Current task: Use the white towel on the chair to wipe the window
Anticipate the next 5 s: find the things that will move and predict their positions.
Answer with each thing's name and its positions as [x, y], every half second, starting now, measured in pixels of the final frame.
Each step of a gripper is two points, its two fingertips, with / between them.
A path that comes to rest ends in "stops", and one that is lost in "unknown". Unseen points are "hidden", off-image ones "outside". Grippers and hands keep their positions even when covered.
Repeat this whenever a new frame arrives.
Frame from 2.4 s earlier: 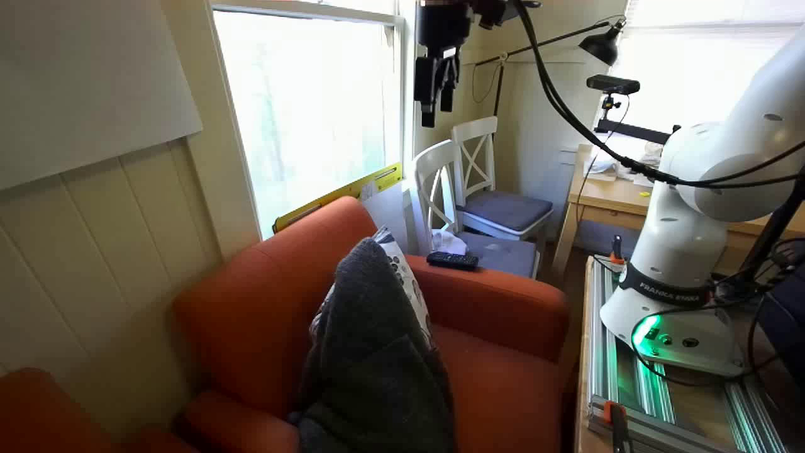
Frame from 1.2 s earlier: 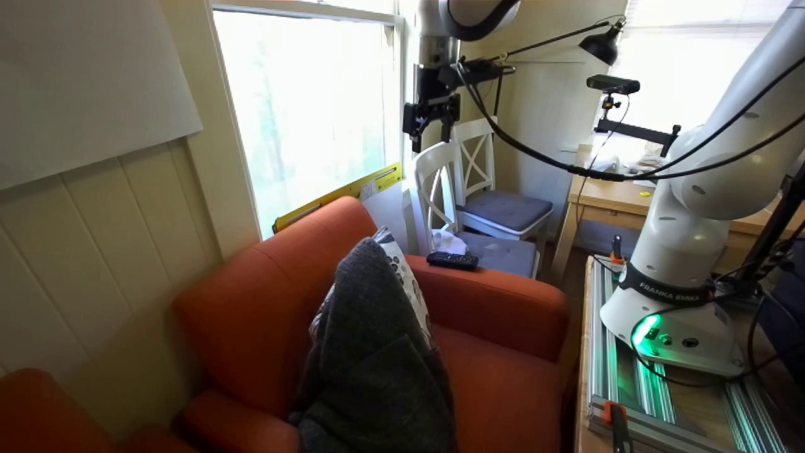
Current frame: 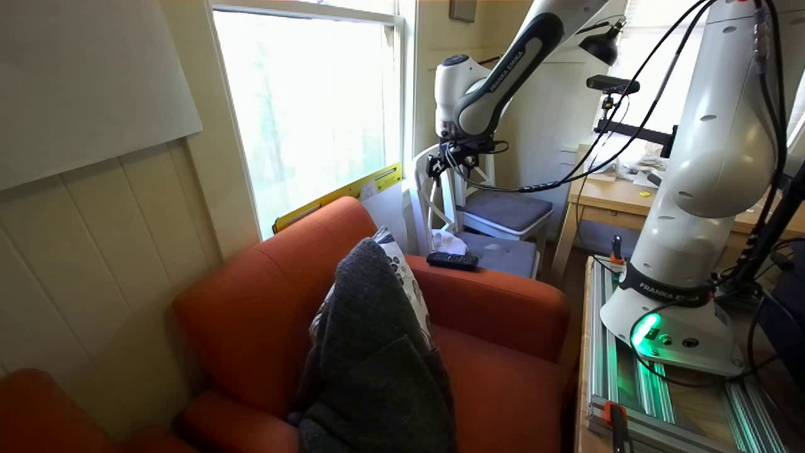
gripper: [466, 178]/[438, 185] [466, 176]/[440, 184] [467, 192]/[446, 203] [473, 206]/[454, 216] [474, 208]/[454, 218] [475, 220]/[456, 225] [463, 227]/[445, 231] [461, 227]/[443, 231] stops

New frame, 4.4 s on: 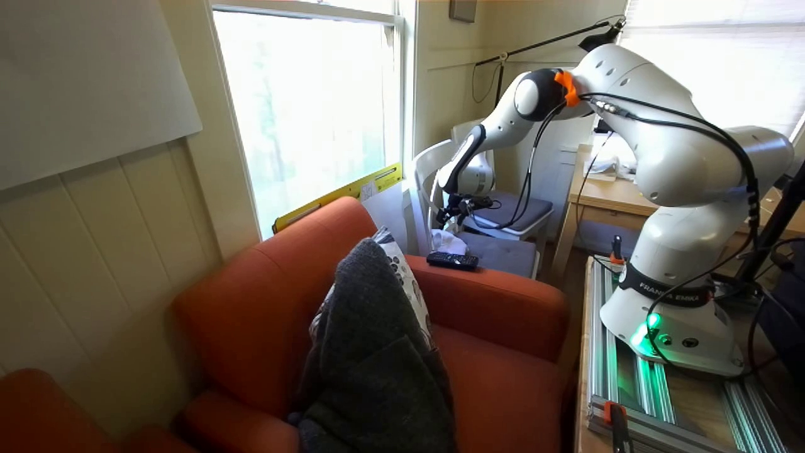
gripper: [459, 224]/[443, 229] [457, 230]/[441, 235] [455, 231]/[440, 237] [456, 233]/[445, 238] [452, 237]/[447, 240] [451, 235]/[439, 240] [455, 235]/[441, 241] [453, 241]/[444, 245] [449, 243]/[448, 244] [452, 236]/[452, 236] [467, 220]/[467, 220]

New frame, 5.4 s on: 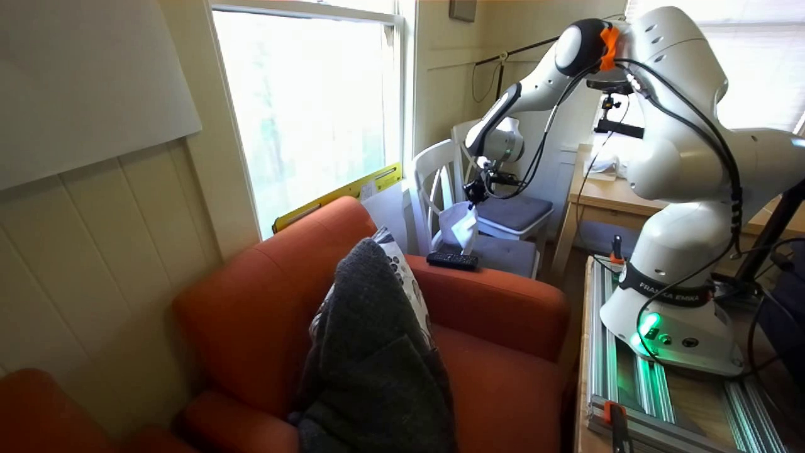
white towel: [458, 228] [450, 219] [448, 174] [429, 144] [392, 141] [377, 141] [368, 137] [341, 122] [333, 118] [330, 122] [327, 121]
gripper: [472, 210]/[471, 210] [462, 194]/[461, 194] [458, 143]/[457, 142] [437, 104]/[436, 103] [397, 98]/[396, 97] [369, 89]/[369, 88] [367, 88]/[366, 87] [334, 66]/[333, 64] [316, 67]/[315, 66] [315, 69]/[314, 68] [307, 70]/[306, 69]

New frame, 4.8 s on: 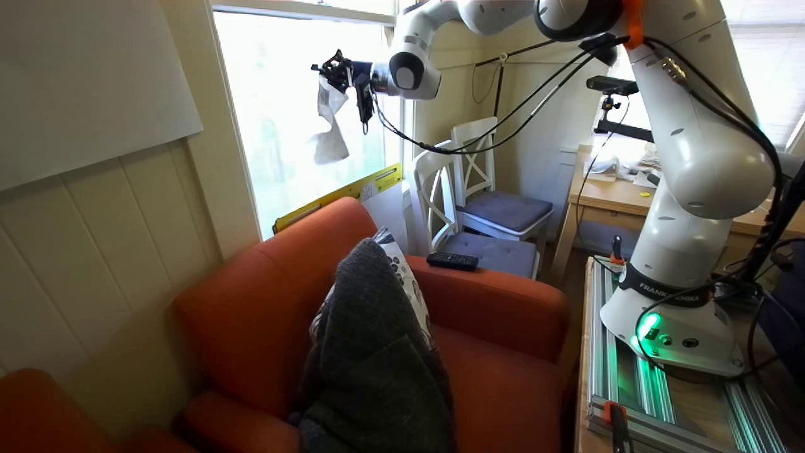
white towel: [330, 121] [324, 121] [321, 126] [322, 135] [322, 139] [329, 147] [335, 156] [339, 154] [336, 131] [315, 113] [303, 118]
gripper: [311, 69]/[311, 68] [303, 70]/[303, 69] [300, 73]/[300, 72] [301, 92]/[301, 91] [301, 92]/[300, 91] [307, 126]/[307, 125] [318, 141]/[318, 140] [328, 113]/[327, 112] [322, 89]/[321, 88] [298, 48]/[297, 47] [275, 63]/[275, 62]

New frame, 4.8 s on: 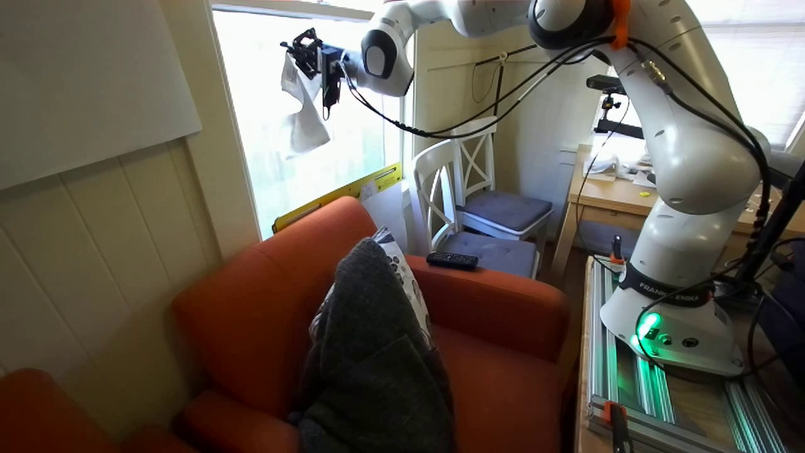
white towel: [302, 107] [305, 134] [311, 157] [329, 150] [340, 121] [341, 97] [330, 114] [319, 131] [316, 141] [338, 125] [349, 127]
gripper: [281, 48]/[281, 46] [280, 90]/[279, 89] [295, 117]/[295, 116] [317, 114]/[317, 113] [334, 73]/[333, 72] [326, 47]/[326, 45] [300, 60]/[300, 59] [289, 88]/[289, 86] [304, 93]/[304, 92] [334, 75]/[334, 74] [341, 85]/[341, 84]

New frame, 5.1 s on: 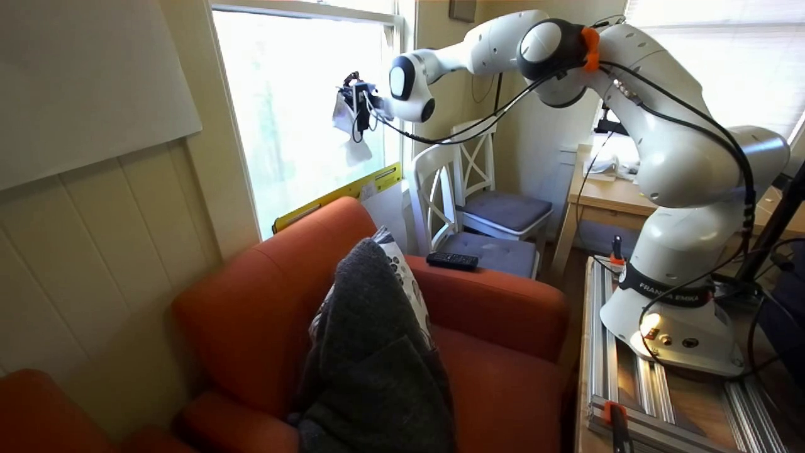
white towel: [351, 127] [333, 141] [316, 154] [320, 148] [340, 155] [349, 161] [342, 174] [334, 191] [338, 192] [338, 206] [336, 219]
gripper: [336, 89]/[336, 88] [319, 105]/[319, 103] [298, 115]/[298, 114] [306, 105]/[305, 104] [330, 107]/[330, 106] [347, 124]/[346, 123] [336, 140]/[335, 139] [327, 174]/[326, 173] [331, 179]/[322, 167] [349, 159]/[329, 145] [351, 144]/[332, 137]

